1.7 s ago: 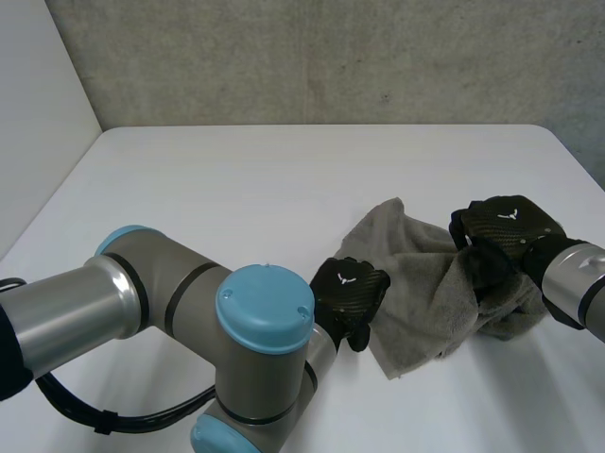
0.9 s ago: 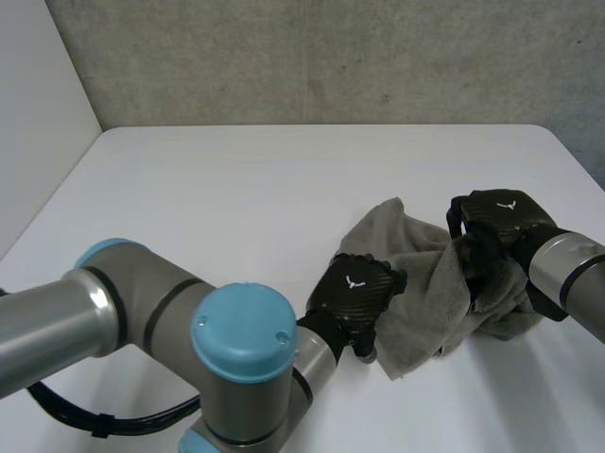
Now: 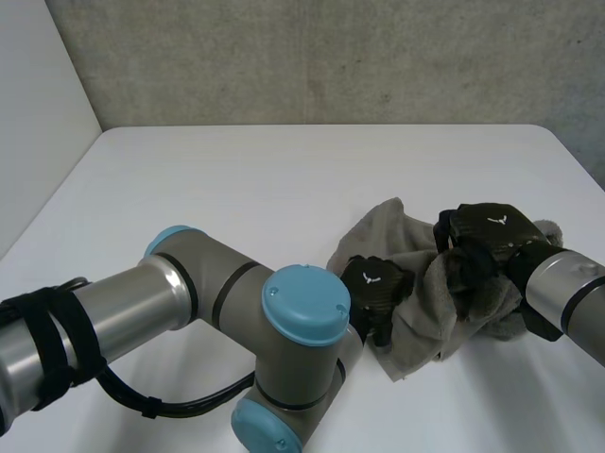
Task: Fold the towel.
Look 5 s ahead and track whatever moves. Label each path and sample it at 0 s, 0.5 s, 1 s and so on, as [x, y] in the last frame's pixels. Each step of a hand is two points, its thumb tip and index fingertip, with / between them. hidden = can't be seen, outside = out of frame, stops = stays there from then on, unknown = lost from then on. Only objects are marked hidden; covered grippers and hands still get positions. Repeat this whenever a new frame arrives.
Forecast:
grey towel: [435, 279] [428, 278] [422, 276] [397, 289] [354, 316] [354, 316] [346, 286] [335, 249] [332, 242] [334, 256] [336, 264]
left hand: [382, 343]/[409, 287] [314, 286]/[333, 240] [246, 229]/[257, 193] [205, 208]/[210, 169] [207, 267]/[221, 193] [217, 343]/[250, 261] [206, 307]/[232, 242] [191, 248]/[204, 200] [190, 227]/[201, 183] [199, 232]/[215, 181] [202, 267]/[223, 215]
right hand: [458, 286]/[441, 249] [403, 269]/[384, 229] [349, 251]/[327, 208] [347, 260]/[317, 200] [430, 338]/[379, 247] [447, 406]/[390, 328] [440, 352]/[391, 290] [433, 274]/[393, 230] [439, 254]/[405, 210] [454, 271]/[422, 217] [463, 321]/[431, 260]

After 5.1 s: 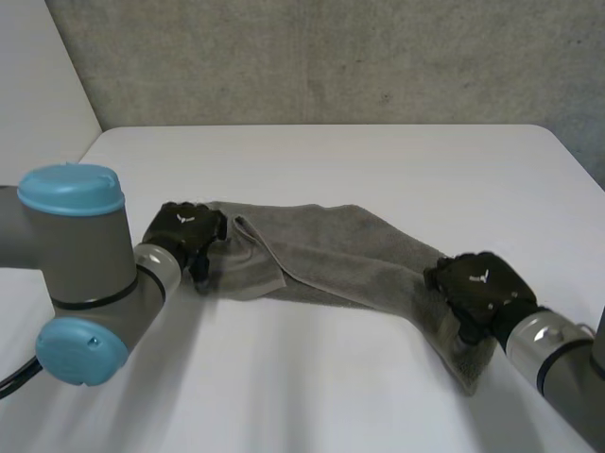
grey towel: [336, 264] [336, 264] [337, 264] [339, 264] [339, 264] [338, 262] [337, 260] [336, 258] [336, 256] [341, 232] [343, 232]
left hand: [200, 286]/[223, 236] [225, 286]/[245, 240] [234, 276]/[254, 235] [240, 275]/[260, 235] [243, 280]/[262, 238] [247, 280]/[264, 239] [256, 276]/[268, 240] [264, 273]/[271, 241] [245, 263]/[252, 236] [195, 212]/[203, 188] [155, 172]/[169, 148]
right hand: [463, 344]/[429, 283] [464, 378]/[426, 315] [495, 352]/[463, 297] [516, 351]/[480, 294] [517, 348]/[482, 298] [513, 329]/[487, 289] [511, 315]/[488, 275] [509, 301]/[488, 261] [512, 287]/[493, 247] [535, 223]/[514, 180] [535, 171]/[504, 131]

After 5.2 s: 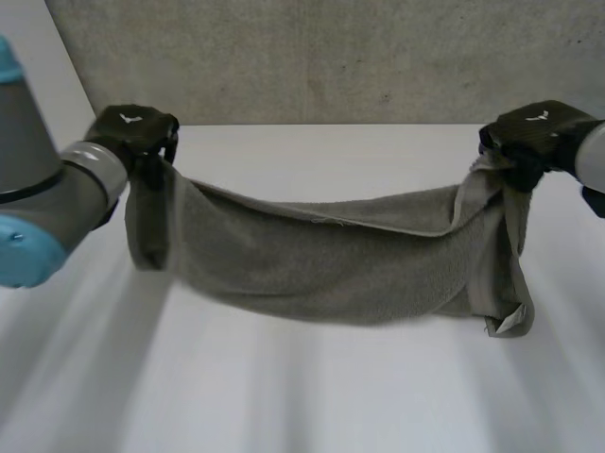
grey towel: [340, 252] [298, 47] [310, 124] [321, 201] [326, 232] [325, 232] [326, 209] [330, 154] [333, 99] [332, 131] [341, 245]
left hand: [154, 183]/[169, 161] [128, 8]/[142, 0] [143, 114]/[157, 97] [158, 221]/[172, 194] [161, 264]/[175, 233] [158, 264]/[171, 233] [146, 229]/[160, 200] [128, 149]/[143, 123] [111, 69]/[126, 46] [110, 117]/[126, 91] [127, 265]/[144, 230]
right hand: [519, 186]/[484, 151] [539, 4]/[515, 0] [503, 134]/[477, 112] [466, 264]/[440, 225] [453, 318]/[423, 273] [448, 316]/[416, 271] [462, 272]/[433, 232] [500, 172]/[475, 143] [537, 73]/[518, 54] [546, 106]/[527, 80] [551, 246]/[524, 198]

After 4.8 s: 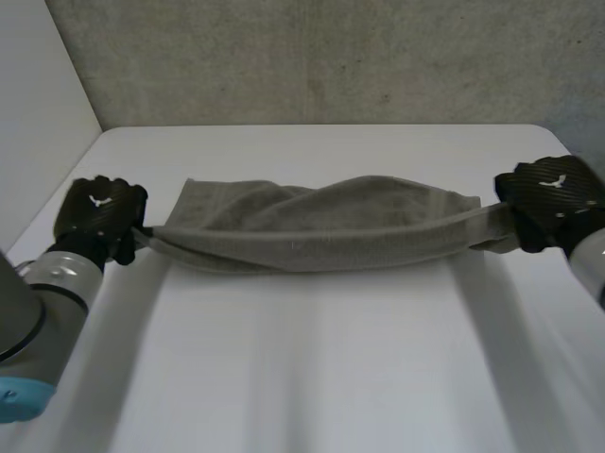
grey towel: [326, 229] [364, 269] [356, 269] [348, 270] [346, 270] [347, 270] [344, 271] [342, 272] [381, 270] [387, 269] [358, 274]
left hand: [126, 260]/[140, 228] [129, 273]/[151, 232] [145, 266]/[167, 208] [162, 259]/[182, 184] [161, 272]/[182, 202] [150, 299]/[173, 248] [127, 321]/[154, 276] [125, 301]/[153, 253] [138, 278]/[160, 224] [150, 249]/[168, 181] [179, 226]/[200, 146]
right hand: [525, 245]/[502, 199] [590, 247]/[558, 196] [563, 238]/[538, 176] [536, 229]/[519, 156] [525, 251]/[508, 174] [525, 293]/[502, 216] [524, 311]/[497, 235] [515, 316]/[493, 256] [561, 291]/[556, 239] [458, 231]/[444, 188] [328, 253]/[293, 208]

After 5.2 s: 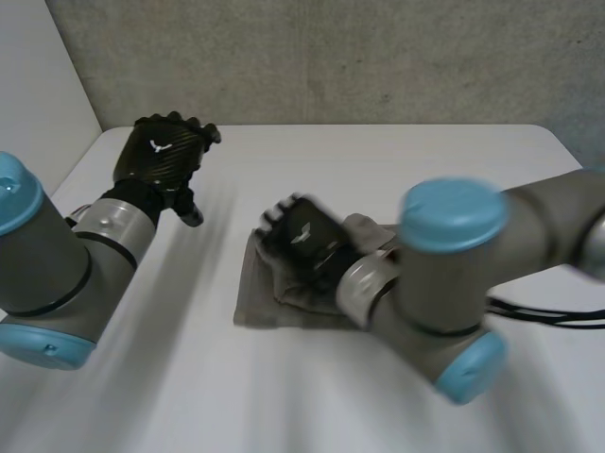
grey towel: [348, 277] [348, 277] [345, 277] [342, 277] [343, 277] [344, 277] [344, 276] [341, 277] [323, 283] stops
left hand: [196, 222]/[218, 140] [319, 274]/[363, 199] [296, 271]/[313, 208] [253, 285]/[260, 230] [292, 271]/[310, 206] [261, 256]/[274, 186] [230, 241]/[237, 167] [203, 228]/[206, 148] [195, 220]/[198, 130] [250, 281]/[262, 200] [283, 318]/[301, 243]
right hand: [302, 286]/[261, 236] [439, 304]/[398, 228] [439, 334]/[404, 277] [446, 329]/[413, 274] [447, 329]/[414, 274] [428, 296]/[398, 245] [408, 263]/[381, 216] [381, 248]/[352, 202] [326, 309]/[271, 245] [353, 312]/[317, 245] [369, 313]/[344, 245]

